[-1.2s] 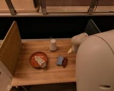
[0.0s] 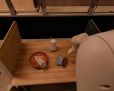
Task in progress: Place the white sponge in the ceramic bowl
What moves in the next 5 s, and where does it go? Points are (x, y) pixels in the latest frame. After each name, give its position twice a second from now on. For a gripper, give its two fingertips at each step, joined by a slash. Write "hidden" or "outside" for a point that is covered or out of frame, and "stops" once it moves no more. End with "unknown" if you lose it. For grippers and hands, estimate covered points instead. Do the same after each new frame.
robot's right gripper: (80, 57)/(68, 56) (80, 57)/(68, 56) (76, 54)/(64, 55) (69, 55)/(57, 57) (67, 55)/(56, 58) (63, 57)/(53, 59) (61, 60)/(51, 62) (61, 61)/(51, 63) (60, 62)/(51, 63) (57, 62)/(55, 62) (56, 60)/(55, 60)

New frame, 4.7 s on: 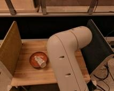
blue-grey sponge: hidden hidden hidden hidden (44, 52) (44, 53) (43, 54) (43, 55) stops
robot's right gripper: (56, 61)/(56, 61) (56, 58)/(55, 58) (55, 53)/(54, 53) (50, 50)/(50, 50) (44, 52)/(43, 52) (41, 55)/(40, 56) (41, 55)/(40, 56) (41, 55)/(40, 56) (41, 55)/(40, 56) (44, 54)/(38, 57) (46, 53)/(35, 58)

